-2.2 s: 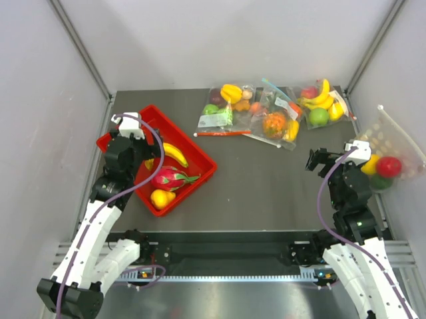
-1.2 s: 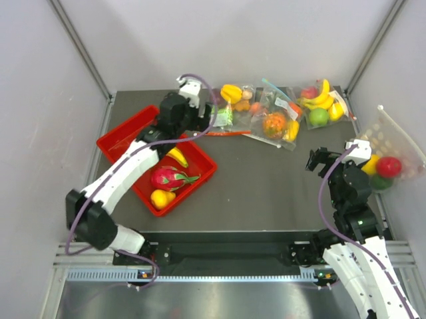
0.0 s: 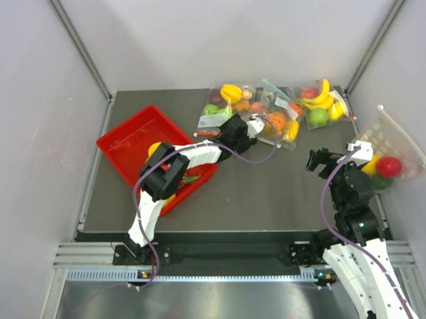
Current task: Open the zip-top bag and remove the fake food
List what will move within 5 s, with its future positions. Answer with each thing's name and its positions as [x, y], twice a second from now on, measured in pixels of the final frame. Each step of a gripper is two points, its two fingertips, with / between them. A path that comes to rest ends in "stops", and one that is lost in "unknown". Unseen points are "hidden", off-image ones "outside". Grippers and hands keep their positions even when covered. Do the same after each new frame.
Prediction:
clear zip-top bag with orange zipper: [226, 110] [224, 107] [225, 104] [244, 116] [257, 149] [260, 168] [258, 174] [261, 179] [259, 178] stops
small bumpy green fake fruit: [211, 111] [208, 109] [208, 109] [226, 115] [241, 148] [244, 168] [240, 171] [242, 173] [241, 175] [232, 176] [232, 177]
robot's left gripper: [230, 126]/[242, 141] [237, 124]/[237, 124] [221, 99]/[221, 99] [238, 87]/[238, 87] [270, 137]/[270, 137] [262, 153]/[262, 153] [264, 159]/[264, 159] [248, 152]/[255, 163] [202, 133]/[215, 145] [206, 145]/[213, 157] [205, 153]/[208, 170]
robot's right gripper: [312, 149]/[339, 154] [310, 150]/[337, 154] [309, 150]/[335, 153] [304, 151]/[331, 153] [299, 153]/[325, 150] [276, 167]/[295, 150] [267, 171]/[282, 151] [260, 169]/[260, 169] [263, 163]/[263, 163] [266, 166]/[266, 166] [268, 167]/[268, 167]

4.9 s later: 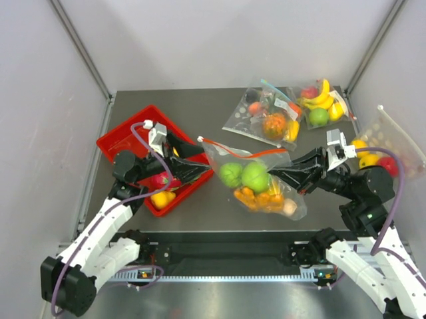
clear zip-top bag with orange zipper: [255, 178] [257, 179] [257, 181] [258, 185] [245, 187] [233, 189] [234, 194] stops
small bumpy green fake fruit: [232, 175] [233, 178] [232, 180] [230, 185] [225, 184] [222, 184] [224, 188] [224, 191] stops
robot's left gripper: [205, 149]/[210, 165] [210, 156]/[209, 171] [219, 155]/[215, 168] [226, 167]/[226, 167] [225, 165]/[225, 165] [226, 174]/[226, 174] [229, 179]/[229, 179] [230, 184]/[230, 184] stops
robot's right gripper: [267, 167]/[267, 167] [269, 168]/[269, 168] [268, 169]/[268, 169] [266, 169]/[266, 168] [270, 172]/[285, 155] [252, 167]/[261, 154] [225, 171]/[229, 159] [222, 168]/[224, 161] [222, 170]/[225, 163] [221, 173]/[223, 168] [223, 172]/[224, 168]

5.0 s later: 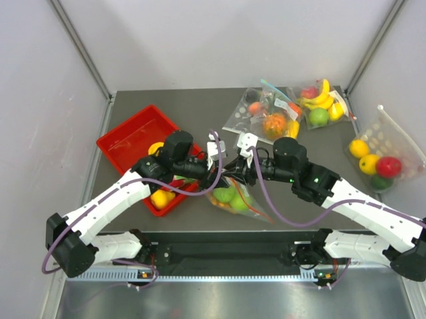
robot's left gripper: [229, 186]/[229, 186] [228, 188]/[228, 188] [229, 183]/[229, 183] [228, 177]/[228, 177] [226, 175]/[226, 175] [227, 171]/[227, 171] [222, 164]/[226, 174] [230, 169]/[232, 180] [235, 175]/[236, 179] [236, 180]/[236, 180] [236, 173]/[236, 173]
robot's right gripper: [223, 172]/[224, 168] [221, 174]/[222, 170] [223, 172]/[223, 171] [225, 168]/[225, 168] [225, 169]/[225, 168] [226, 168]/[227, 167] [234, 172]/[234, 171] [236, 175]/[237, 175] [236, 177]/[237, 176] [238, 178]/[239, 177] [240, 178]/[240, 178]

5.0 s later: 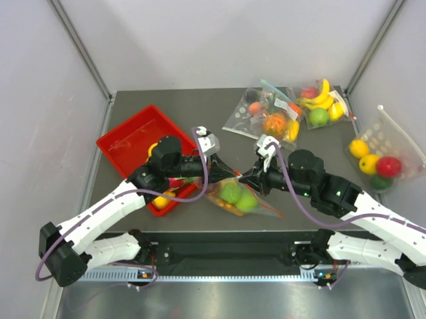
clear zip-top bag with orange zipper: [240, 195] [238, 191] [234, 184] [230, 179] [228, 180] [228, 184] [229, 188] [229, 189] [232, 188] [253, 186] [270, 182]
small bumpy green fake fruit: [230, 192] [230, 189] [230, 183] [229, 176] [228, 176] [228, 179] [229, 182] [228, 184] [231, 184] [250, 183] [264, 185]
robot's left gripper: [235, 173]/[235, 173] [228, 158]/[228, 158] [215, 148]/[215, 148] [201, 145]/[201, 145] [199, 148]/[199, 148] [199, 158]/[199, 158] [202, 161]/[202, 161] [202, 161]/[202, 161] [204, 162]/[204, 162] [222, 158]/[228, 166] [245, 168]/[250, 177]
robot's right gripper: [240, 178]/[240, 178] [244, 182]/[244, 181] [252, 183]/[252, 182] [261, 186]/[261, 186] [265, 188]/[265, 188] [252, 191]/[265, 178] [231, 184]/[243, 170] [232, 180]/[241, 171] [233, 179]/[233, 179] [270, 162]/[270, 162] [282, 158]/[283, 158]

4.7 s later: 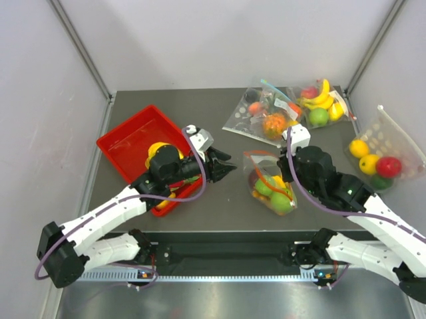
clear zip-top bag with orange zipper: [270, 182] [270, 182] [270, 183] [270, 183] [277, 172] [280, 169] [264, 180] [261, 182] [263, 183] [263, 185] [264, 186]
small bumpy green fake fruit: [265, 185] [264, 185] [263, 186] [263, 186] [273, 172] [279, 168] [263, 177] [260, 178] [262, 179] [262, 180] hidden
robot's left gripper: [231, 157]/[237, 166] [247, 171]/[255, 178] [250, 170]/[260, 175] [260, 172]/[260, 172] [269, 155]/[269, 155] [261, 157]/[261, 157] [230, 175]/[230, 175] [222, 176]/[235, 188] [244, 179]/[253, 192] [252, 179]/[261, 191] [254, 176]/[266, 187]
robot's right gripper: [279, 161]/[279, 161] [279, 158]/[279, 158] [270, 163]/[270, 163] [269, 166]/[269, 166] [297, 150]/[297, 150] [305, 141]/[305, 141] [270, 165]/[270, 165] [267, 163]/[267, 163] [266, 165]/[266, 165] [262, 168]/[262, 167] [259, 171]/[259, 171]

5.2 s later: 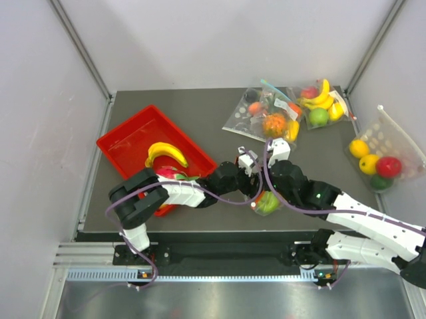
small bumpy green fake fruit: hidden hidden [261, 181] [247, 182] [224, 175] [196, 163] [196, 169] [196, 166] stops
robot's left gripper: [255, 176]/[267, 187] [262, 178]/[269, 185] [255, 178]/[262, 185] [241, 183]/[248, 190] [210, 172]/[220, 178] [181, 161]/[191, 162] [180, 164]/[196, 167] [189, 161]/[206, 167] [232, 176]/[243, 191] [256, 179]/[263, 190] [264, 197]/[270, 207]
robot's right gripper: [260, 172]/[260, 172] [265, 173]/[265, 173] [271, 173]/[271, 173] [273, 173]/[273, 173] [276, 171]/[276, 171] [278, 172]/[278, 172] stops

